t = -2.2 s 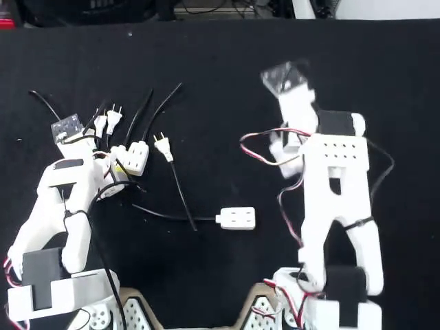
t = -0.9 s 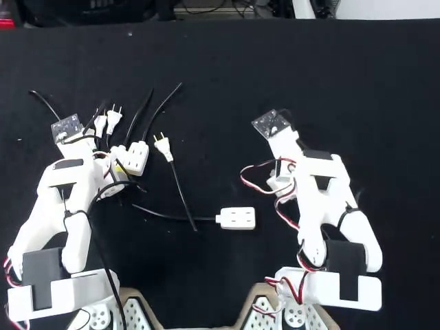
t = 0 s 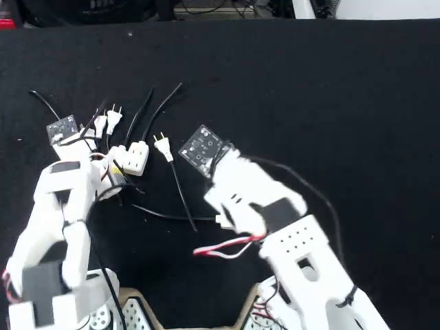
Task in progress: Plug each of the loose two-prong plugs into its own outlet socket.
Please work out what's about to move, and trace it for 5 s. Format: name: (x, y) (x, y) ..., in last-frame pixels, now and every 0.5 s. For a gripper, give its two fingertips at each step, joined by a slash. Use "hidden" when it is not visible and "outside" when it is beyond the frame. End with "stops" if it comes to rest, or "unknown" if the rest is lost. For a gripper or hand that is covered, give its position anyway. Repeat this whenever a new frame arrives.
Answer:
white outlet socket with black cord: (230, 218) (230, 218) (230, 218) (230, 218) (230, 218) (230, 218) (230, 218) (230, 218) (229, 212) (229, 212) (229, 204)
white two-prong plug with bent black cord: hidden hidden (172, 197) (169, 200) (173, 202) (195, 190) hidden hidden (252, 195) (245, 202) (240, 195)
left gripper: (120, 173)/(104, 177) (136, 170)/(109, 176) (153, 173)/(119, 176) (163, 176)/(129, 176) (163, 174)/(129, 175) (151, 172)/(117, 177) (144, 171)/(110, 178) stops
right gripper: (197, 184)/(205, 175) (180, 195)/(188, 185) (168, 203)/(176, 193) (166, 206)/(174, 195) (170, 209)/(178, 196) (191, 198)/(201, 186) (209, 192)/(219, 183) (230, 207)/(240, 198) (249, 200)/(258, 191) (242, 208)/(250, 198) (237, 199)/(245, 190)

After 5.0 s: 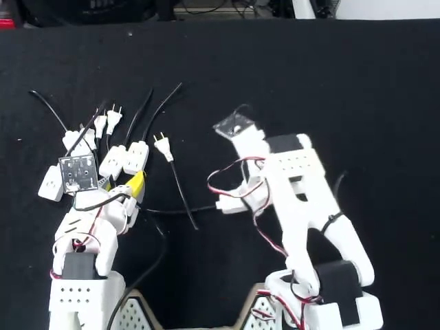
white outlet socket with black cord: (229, 204) (229, 201) (230, 200) (230, 200) (230, 200) (230, 200) (230, 200) (230, 203) (231, 211) (235, 199) (288, 156)
white two-prong plug with black cord: (170, 162) (170, 162) (170, 162) (170, 162) (170, 162) (171, 162) (171, 162) (171, 162) (171, 162) (174, 160) (185, 148)
left gripper: (144, 171)/(110, 178) (144, 171)/(110, 178) (144, 171)/(110, 178) (144, 171)/(110, 178) (144, 171)/(110, 178) (144, 171)/(110, 178) (144, 171)/(110, 178) (140, 171)/(107, 178) (132, 170)/(99, 178) stops
right gripper: (237, 199)/(245, 190) (240, 196)/(248, 186) (241, 193)/(249, 184) (241, 193)/(249, 184) (240, 192)/(249, 184) (240, 193)/(248, 184) (240, 194)/(248, 185) (239, 200)/(245, 190) (237, 212)/(238, 201) (241, 203)/(243, 191) (289, 165)/(298, 158)

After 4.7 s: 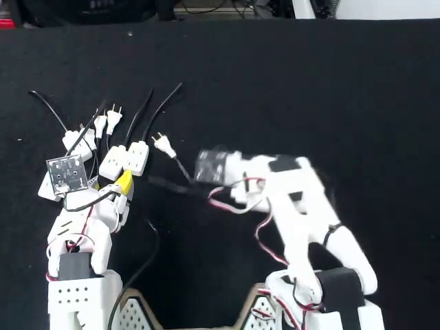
white outlet socket with black cord: (237, 192) (316, 141) (364, 128) (373, 122) (377, 131) hidden hidden hidden (378, 133) stops
white two-prong plug with black cord: (176, 159) (188, 144) stops
left gripper: (130, 170)/(97, 178) (130, 170)/(97, 178) (130, 170)/(97, 178) (130, 170)/(97, 178) (130, 170)/(97, 178) (130, 170)/(97, 178) (130, 170)/(97, 178) (130, 170)/(97, 178) (130, 170)/(97, 178) (108, 161)/(75, 174) (84, 160)/(51, 172)
right gripper: (243, 197)/(246, 186) (316, 151)/(327, 146) (363, 136)/(374, 136) (371, 130)/(382, 130) (375, 138)/(386, 138) (378, 114)/(399, 117) (382, 90)/(411, 96) (381, 57)/(418, 64) (305, 106)/(334, 104) (217, 167)/(232, 159) (196, 189)/(205, 180)

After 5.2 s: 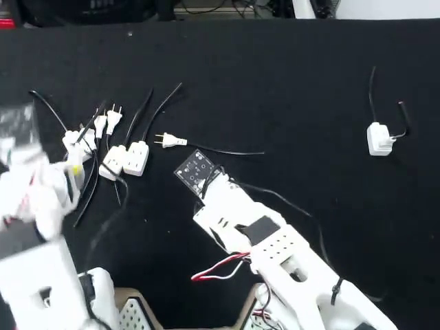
white outlet socket with black cord: (57, 175) (57, 175) (58, 175) (55, 174) (51, 172) (46, 171) (40, 171) (34, 170) (34, 169) (35, 170) (20, 159)
left gripper: (78, 164)/(45, 172) (67, 173)/(38, 183) (58, 180)/(33, 190) (51, 179)/(27, 190) (37, 176)/(14, 189) (37, 174)/(13, 189) (38, 177)/(15, 190) (30, 177)/(10, 188) (41, 177)/(20, 181) (43, 179)/(24, 175) (30, 165)/(13, 163)

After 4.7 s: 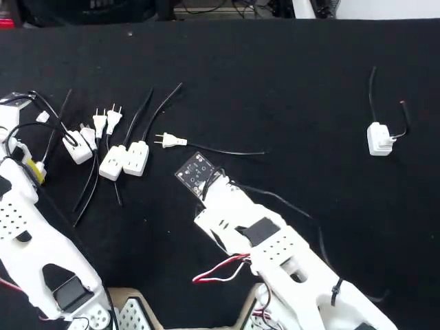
white outlet socket with black cord: (36, 171) (10, 151) (82, 165) (132, 196) (170, 215) (189, 216) (204, 218) (205, 217) (225, 232) (228, 235) (236, 232)
left gripper: (42, 181)/(25, 175) (23, 155)/(4, 155) (94, 155)/(73, 159) (144, 186)/(124, 188) (179, 209)/(161, 209) (190, 216)/(176, 216) (199, 220)/(188, 221) (200, 209)/(189, 213) (221, 217)/(211, 223) (213, 224)/(206, 229) (230, 236)/(220, 239)
right gripper: (199, 196)/(208, 187) (199, 196)/(208, 187) (236, 171)/(245, 168) (246, 162)/(254, 161) (256, 157)/(264, 156) (266, 157)/(273, 156) (274, 156)/(281, 155) (274, 156)/(281, 155) (274, 156)/(281, 155) (300, 153)/(307, 153) (318, 153)/(325, 153)

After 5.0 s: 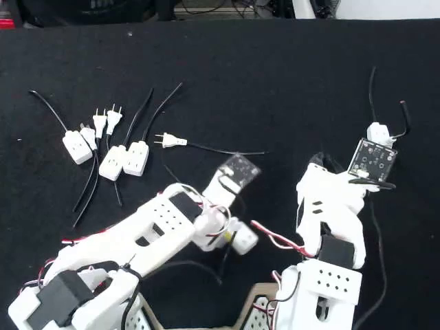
white outlet socket with black cord: (236, 232) (244, 212) (244, 225) (243, 230) (243, 230) (243, 229) (234, 228) (199, 225) (190, 225) stops
left gripper: (230, 236)/(220, 239) (223, 199)/(208, 206) (200, 213)/(189, 220) (167, 218)/(143, 216) (159, 240)/(144, 226) (161, 248)/(149, 228) (145, 231)/(138, 227) (102, 232)/(94, 224) (113, 241)/(97, 223) (189, 228)/(175, 217) (208, 216)/(189, 215)

